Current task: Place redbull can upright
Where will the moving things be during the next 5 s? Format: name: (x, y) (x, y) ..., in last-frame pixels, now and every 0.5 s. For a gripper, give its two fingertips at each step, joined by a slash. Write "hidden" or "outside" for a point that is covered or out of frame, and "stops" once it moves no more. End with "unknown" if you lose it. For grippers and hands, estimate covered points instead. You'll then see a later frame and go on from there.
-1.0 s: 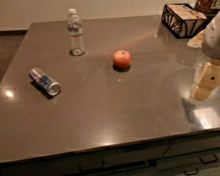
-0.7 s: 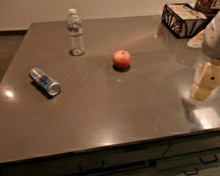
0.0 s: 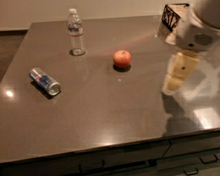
robot gripper with cream fingers: (167, 93)/(166, 42) (132, 89)/(138, 42) (98, 87)/(111, 43) (73, 90)/(94, 48) (52, 95)/(80, 56) (35, 97)/(66, 60) (21, 96)/(56, 62) (17, 97)/(54, 62) (15, 98)/(51, 64) (27, 92)/(47, 72) (35, 85)/(42, 75)

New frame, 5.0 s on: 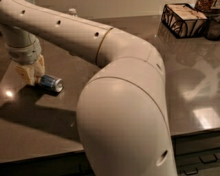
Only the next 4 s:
blue and silver Red Bull can: (45, 81) (46, 77) (44, 76) (43, 76) (49, 71) (65, 68) (77, 68) (81, 70) (83, 70)
robot gripper with cream fingers: (35, 85)/(42, 75) (34, 79)/(40, 70) (30, 78)/(36, 68) (28, 76)/(34, 66) (37, 68)/(42, 58) (56, 64)/(62, 55) (69, 64)/(75, 54) (75, 67)/(79, 57) (77, 68)/(82, 58)

